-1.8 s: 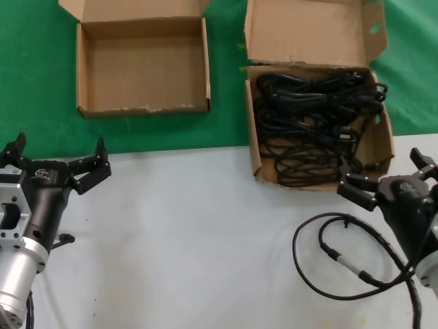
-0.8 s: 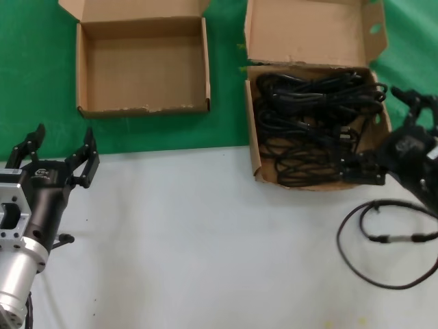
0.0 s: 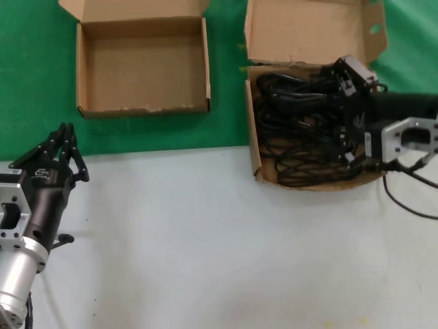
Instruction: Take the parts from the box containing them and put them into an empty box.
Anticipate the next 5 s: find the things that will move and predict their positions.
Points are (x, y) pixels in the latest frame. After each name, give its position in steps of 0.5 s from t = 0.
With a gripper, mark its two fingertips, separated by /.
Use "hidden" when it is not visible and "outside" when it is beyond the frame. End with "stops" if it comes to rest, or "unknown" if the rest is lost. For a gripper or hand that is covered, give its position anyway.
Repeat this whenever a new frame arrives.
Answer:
bundled black power cable: (324, 98) (324, 98) (324, 98) (324, 97) (322, 91) (312, 62) (259, 13) (164, 2) (103, 1) hidden hidden
robot's right gripper: (323, 148)/(315, 77) (330, 130)/(321, 65) (326, 119)/(318, 73) (317, 112)/(313, 92) (318, 99)/(316, 89) (316, 66)/(315, 57) (252, 18)/(251, 7) (152, 11)/outside (91, 1)/outside outside outside

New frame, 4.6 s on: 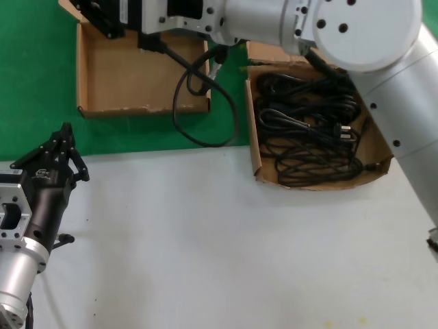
robot's left gripper: (64, 125)/(69, 125) (64, 125)/(69, 125) (64, 125)/(69, 125) (64, 125)/(69, 125) (64, 125)/(69, 125) (64, 125)/(69, 125) (60, 125)/(72, 126) (50, 127)/(79, 128) (32, 132)/(91, 134) (24, 136)/(96, 138) (19, 138)/(97, 140)
robot's right gripper: outside outside outside outside outside outside outside (288, 31)/outside (301, 72)/(379, 39) (316, 108)/(390, 86) (333, 141)/(404, 127)

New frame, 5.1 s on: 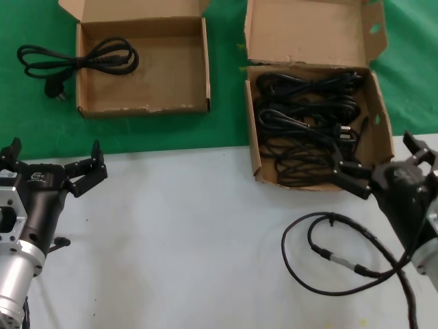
robot's right gripper: (336, 147)/(407, 135) (341, 156)/(412, 146) stops

